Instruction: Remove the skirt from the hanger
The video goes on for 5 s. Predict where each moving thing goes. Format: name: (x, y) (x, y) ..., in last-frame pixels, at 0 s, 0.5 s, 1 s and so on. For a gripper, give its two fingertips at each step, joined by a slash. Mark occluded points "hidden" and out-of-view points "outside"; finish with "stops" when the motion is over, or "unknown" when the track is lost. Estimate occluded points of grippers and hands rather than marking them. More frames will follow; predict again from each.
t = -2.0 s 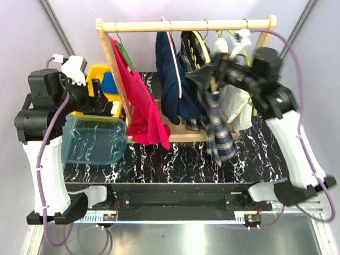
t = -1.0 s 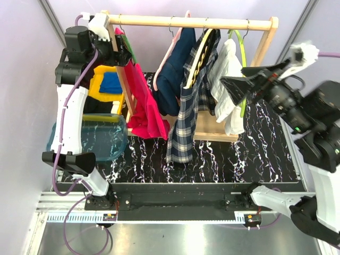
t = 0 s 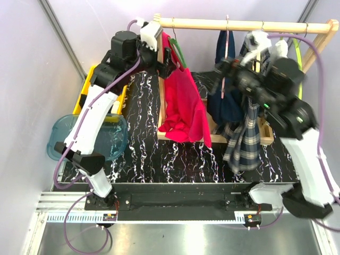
red t-shirt: (184, 99) (180, 99) (179, 98) (176, 90) (195, 95) (200, 122) (204, 120) (205, 111) (203, 115) (199, 115) (202, 114)
dark green hanger: (178, 54) (175, 53) (174, 51) (173, 50) (193, 58) (192, 87) (195, 84) (198, 72) (196, 76) stops
blue denim skirt: (225, 82) (215, 82) (218, 82) (218, 79) (223, 77) stops
plaid skirt: (245, 105) (238, 103) (239, 103) (238, 102) (243, 102) (244, 101) (243, 101) (240, 101) stops
pale yellow wavy hanger: (256, 60) (249, 60) (252, 61) (251, 61) (254, 61) (252, 61) stops
robot's left gripper: (158, 58)/(176, 67) (106, 70)/(129, 79) (110, 79)/(131, 86) (113, 80)/(133, 87) (117, 78)/(136, 85) (140, 71)/(157, 83) (146, 78)/(159, 93) (128, 73)/(138, 87) (137, 65)/(138, 77) (133, 76)/(132, 91) (121, 69)/(123, 85)
robot's right gripper: (194, 73)/(212, 66) (160, 69)/(175, 60) (172, 61)/(177, 57) (177, 54)/(177, 54) (199, 54)/(199, 54) (205, 96)/(205, 96) (206, 88)/(206, 88) (214, 74)/(214, 74) (213, 79)/(213, 79) (208, 79)/(208, 79) (210, 79)/(210, 79)

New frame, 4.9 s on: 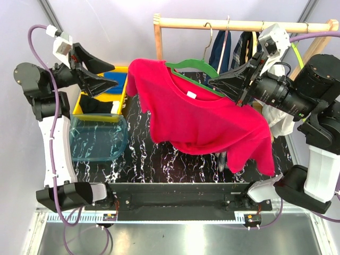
red t-shirt: (202, 114) (202, 114) (190, 112) (184, 114) (181, 115) (173, 108) (150, 88) (168, 109) (134, 104) (108, 104) (86, 101)
dark green hanger: (194, 77) (194, 77) (190, 80) (188, 84) (198, 90) (226, 73) (217, 34) (203, 27) (200, 34) (183, 69) (170, 99)
robot's left gripper: (115, 67)/(118, 82) (143, 81)/(141, 97) (154, 87)/(153, 88) (128, 71)/(128, 72) (123, 66)/(123, 67) (118, 60)/(118, 60) (85, 51)/(85, 51) (148, 89)/(148, 89) (110, 47)/(111, 47) (30, 1)/(31, 1) (53, 42)/(54, 42)
robot's right gripper: (210, 79)/(210, 79) (210, 79)/(210, 79) (208, 83)/(208, 83) (217, 96)/(217, 96) (218, 104)/(218, 104) (252, 110)/(252, 110) (230, 61)/(230, 61) (218, 35)/(218, 35) (217, 38)/(217, 38) (203, 90)/(203, 90) (192, 111)/(192, 111)

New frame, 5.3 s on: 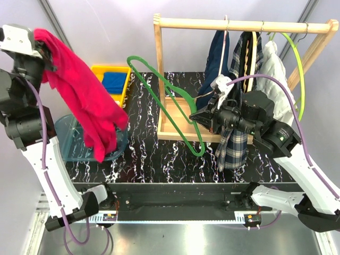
red t-shirt: (84, 95) (85, 102) (91, 120) (98, 126) (104, 128) (107, 133) stops
dark green hanger: (170, 104) (170, 109) (169, 118) (166, 135) (161, 149) stops
blue denim skirt: (216, 79) (215, 79) (216, 79) (216, 77) (218, 78) (221, 97) (230, 82) (223, 82) (220, 81) stops
pink hanger: (222, 56) (222, 56) (223, 56) (222, 54) (224, 52) (238, 62) (237, 55) (229, 57) (227, 56) (227, 56) (231, 55)
plaid skirt: (238, 101) (238, 101) (238, 101) (238, 101) (238, 102) (238, 100) (241, 91) (242, 95) (234, 100) stops
pale yellow wavy hanger: (251, 61) (251, 61) (251, 61) (251, 61) (251, 61) (252, 60) (252, 52) (254, 54) (253, 57) stops
robot's left gripper: (45, 31)/(46, 31) (52, 53)/(53, 53) (68, 79)/(69, 79) (76, 102)/(97, 107) (73, 65)/(96, 73) (80, 63)/(99, 70) (80, 57)/(99, 64) (81, 59)/(100, 66) (83, 65)/(102, 72) (85, 68)/(103, 76) (85, 68)/(103, 76)
robot's right gripper: (191, 115)/(191, 115) (190, 119)/(190, 119) (186, 124)/(186, 124) (180, 136)/(180, 136) (163, 152)/(175, 143) (184, 106)/(201, 96) (191, 103)/(213, 94) (203, 54)/(231, 46) (199, 55)/(222, 51) (207, 52)/(231, 52) (216, 65)/(227, 66)

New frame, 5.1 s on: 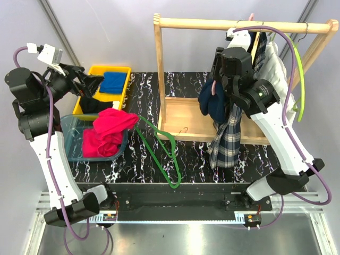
blue denim skirt: (220, 81) (222, 86) (226, 81) (220, 77) (223, 72) (224, 68) (222, 73) (217, 97) (211, 112) (209, 107) (204, 106)
pink hanger: (232, 55) (232, 60) (233, 57) (229, 54) (231, 52) (233, 50) (232, 53) (227, 76) (223, 95) (221, 89) (217, 87)
plaid skirt: (236, 101) (240, 102) (245, 101) (241, 103) (242, 103) (243, 103) (245, 103) (244, 102) (241, 101) stops
robot's left gripper: (85, 68)/(103, 76) (85, 68)/(103, 76) (86, 68)/(104, 75) (87, 69)/(105, 76) (88, 70)/(105, 77) (87, 70)/(105, 77) (87, 68)/(105, 76) (108, 63)/(122, 75) (146, 81)/(150, 92) (158, 84)/(159, 96) (160, 83)/(162, 93)
robot's right gripper: (216, 66)/(225, 66) (229, 62)/(239, 60) (239, 48)/(239, 48) (221, 58)/(240, 55) (228, 50)/(243, 49) (234, 51)/(234, 51) (235, 44)/(235, 44) (233, 83)/(233, 83) (228, 97)/(228, 97) (229, 88)/(229, 88) (228, 86)/(228, 86)

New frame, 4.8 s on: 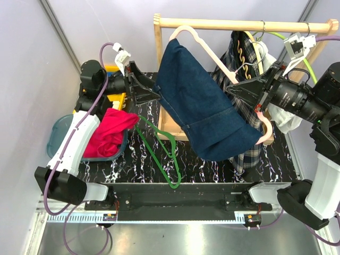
blue denim skirt: (205, 105) (202, 108) (203, 90) (190, 90) (114, 90) (79, 89) (77, 99) (83, 113) (90, 126) (85, 125) (95, 126)
pink hanger: (219, 86) (214, 89) (221, 73) (224, 76) (232, 93) (221, 101) (212, 106) (203, 109) (179, 120) (172, 131) (167, 139)
lime green hanger: (296, 70) (295, 70) (295, 70) (294, 71) (293, 72) stops
robot's left gripper: (159, 85)/(161, 96) (171, 83)/(170, 93) (171, 90)/(171, 91) (148, 77)/(147, 78) (54, 34)/(55, 35) (47, 32)/(47, 33) (41, 49)/(41, 49) (48, 58)/(49, 59) (63, 90)/(64, 90) (53, 88)/(55, 88) (44, 81)/(54, 84)
robot's right gripper: (228, 87)/(228, 87) (221, 89)/(221, 89) (229, 75)/(229, 75) (232, 78)/(232, 78) (236, 96)/(236, 96) (226, 101)/(226, 101) (217, 105)/(217, 105) (211, 108)/(211, 108) (179, 119)/(179, 119) (174, 129)/(174, 129) (168, 136)/(168, 136)

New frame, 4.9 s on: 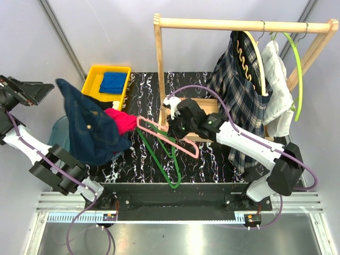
pink hanger: (168, 137) (163, 148) (161, 155) stops
plaid skirt: (241, 101) (241, 101) (241, 101) (241, 101) (241, 101) (241, 101) (236, 97) (237, 92) (237, 99) (227, 132) (213, 138)
pale yellow wavy hanger: (251, 61) (251, 61) (251, 61) (251, 61) (251, 61) (251, 61) (250, 61) (250, 55) (246, 65) (235, 101) (224, 108)
white garment: (276, 89) (276, 89) (276, 89) (276, 89) (276, 89) (276, 89) (275, 89) (275, 89) (274, 89) (271, 87) (270, 87)
robot's left gripper: (43, 82)/(52, 84) (37, 68)/(50, 72) (57, 56)/(72, 68) (72, 53)/(84, 69) (75, 57)/(88, 73) (77, 64)/(91, 79) (76, 63)/(90, 78) (76, 65)/(89, 79) (89, 69)/(101, 78) (129, 77)/(136, 90) (153, 82)/(156, 92)
robot's right gripper: (170, 135)/(170, 135) (164, 143)/(164, 143) (164, 141)/(178, 131) (256, 66)/(277, 64) (231, 71)/(260, 68) (254, 53)/(283, 56) (250, 54)/(265, 56) (253, 56)/(254, 56) (253, 53)/(254, 53) (240, 103)/(241, 103) (225, 98)/(226, 98)

